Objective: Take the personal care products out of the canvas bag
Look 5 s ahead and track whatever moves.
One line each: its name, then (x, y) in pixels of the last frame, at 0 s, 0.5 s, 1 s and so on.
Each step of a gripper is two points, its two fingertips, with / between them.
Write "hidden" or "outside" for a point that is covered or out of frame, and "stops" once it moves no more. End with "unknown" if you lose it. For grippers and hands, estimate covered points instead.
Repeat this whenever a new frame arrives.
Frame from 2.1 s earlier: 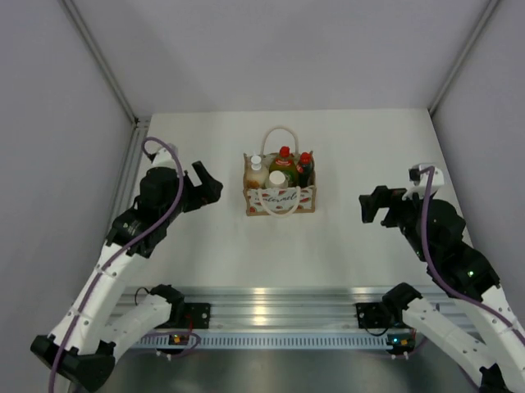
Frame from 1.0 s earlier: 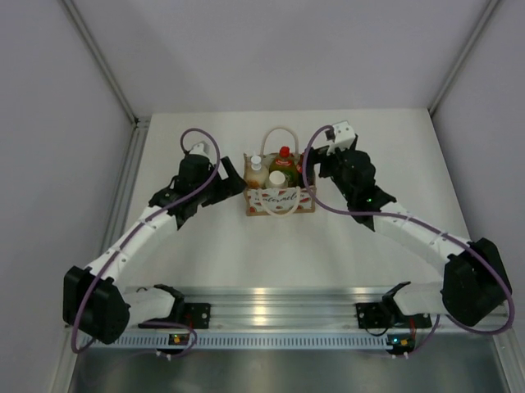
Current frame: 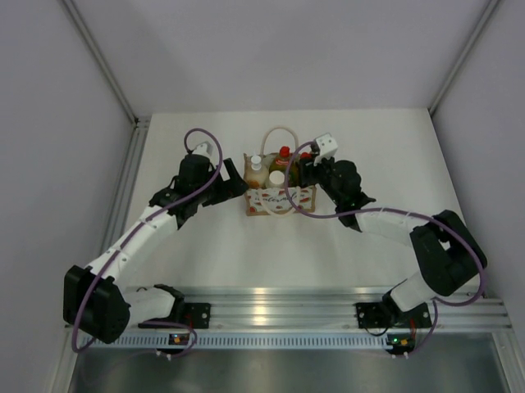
dark green bottle with red cap: (304, 174) (304, 174) (304, 174) (304, 174) (304, 171) (305, 166) (315, 138) (340, 143) (344, 166) stops
robot's right gripper: (296, 162)/(309, 156) (297, 158)/(304, 154) (297, 157)/(303, 154) (297, 157)/(303, 153) (298, 155)/(304, 152) (299, 142)/(306, 139) (311, 112)/(319, 109) (349, 109)/(356, 108) (345, 137)/(351, 136) (340, 132)/(359, 129) (327, 128)/(348, 121)

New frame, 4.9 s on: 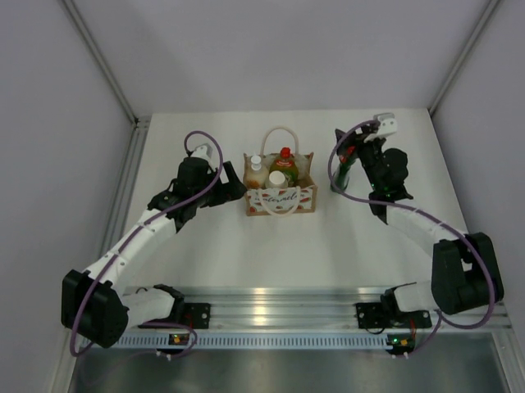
yellow bottle with red cap: (284, 172) (284, 172) (284, 172) (284, 172) (284, 172) (284, 172) (289, 165) (300, 130) (353, 119) (381, 149) (383, 169)
robot's right gripper: (336, 129)/(358, 125) (287, 143)/(301, 133) (280, 153)/(293, 149) (278, 151)/(290, 147) (278, 148)/(284, 146) (277, 152)/(283, 150) (282, 144)/(289, 140) (287, 102)/(295, 98) (351, 71)/(361, 70) (402, 108)/(411, 110) (392, 130)/(400, 132)

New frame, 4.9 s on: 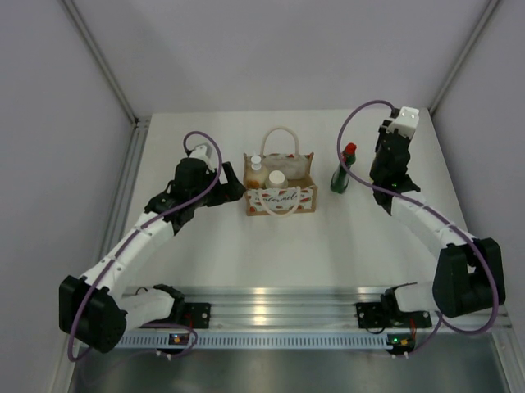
robot's left gripper: (220, 194)/(245, 189) (220, 194)/(245, 189) (222, 195)/(246, 190) (223, 196)/(248, 192) (228, 202)/(252, 196) (221, 194)/(245, 188) (196, 190)/(221, 181) stops
robot's right gripper: (393, 130)/(400, 132) (390, 139)/(398, 140) (378, 138)/(407, 145) (395, 117)/(421, 133) (306, 127)/(332, 121) (249, 178)/(271, 163) (248, 164)/(264, 156) (246, 159)/(256, 154) (248, 159)/(254, 156) (250, 160)/(256, 157) (250, 149)/(256, 145)

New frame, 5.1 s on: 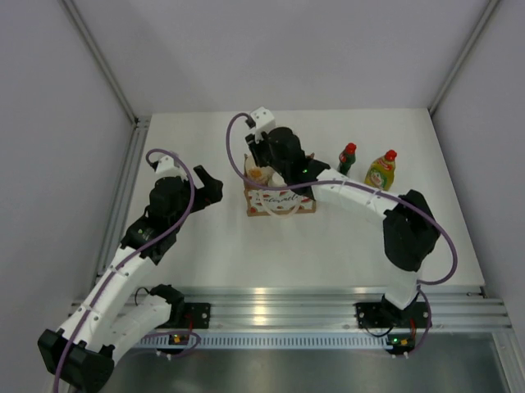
cream pump bottle: (259, 167) (263, 150) (309, 164) (343, 181) (377, 199) (382, 201) (382, 201) (382, 201) (382, 201) hidden hidden
robot's left gripper: (195, 192)/(221, 183) (195, 192)/(221, 183) (197, 192)/(222, 183) (199, 192)/(224, 184) (200, 193)/(225, 185) (208, 196)/(233, 188) (211, 196)/(236, 189) (200, 201)/(226, 194) stops
robot's right gripper: (250, 146)/(256, 142) (256, 118)/(263, 114) (316, 121)/(325, 117) (390, 171)/(398, 172) (396, 176)/(405, 179) (380, 154)/(408, 163) (298, 168)/(324, 158) (272, 169)/(297, 154) (266, 188)/(287, 172) (265, 194)/(284, 179) (266, 191)/(281, 181)

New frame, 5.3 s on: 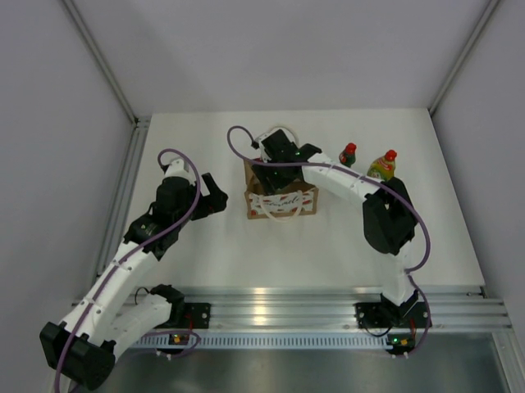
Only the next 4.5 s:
pale green bottle with white cap: (277, 188) (279, 180) (282, 166) (330, 186) (357, 213) (352, 215) (348, 217) stops
robot's left gripper: (200, 203)/(226, 196) (200, 205)/(226, 197) (199, 204)/(225, 196) (199, 204)/(225, 196) (199, 204)/(225, 196) (199, 204)/(225, 197) (191, 199)/(218, 190) (140, 198)/(174, 190) (136, 220)/(171, 214) (140, 224)/(173, 217)
robot's right gripper: (267, 191)/(282, 181) (268, 185)/(283, 174) (271, 166)/(289, 156) (316, 155)/(337, 146) (346, 211)/(366, 207) (340, 209)/(360, 207) (337, 192)/(366, 190) (393, 191)/(430, 191) (407, 213)/(446, 212) (407, 215)/(446, 213)

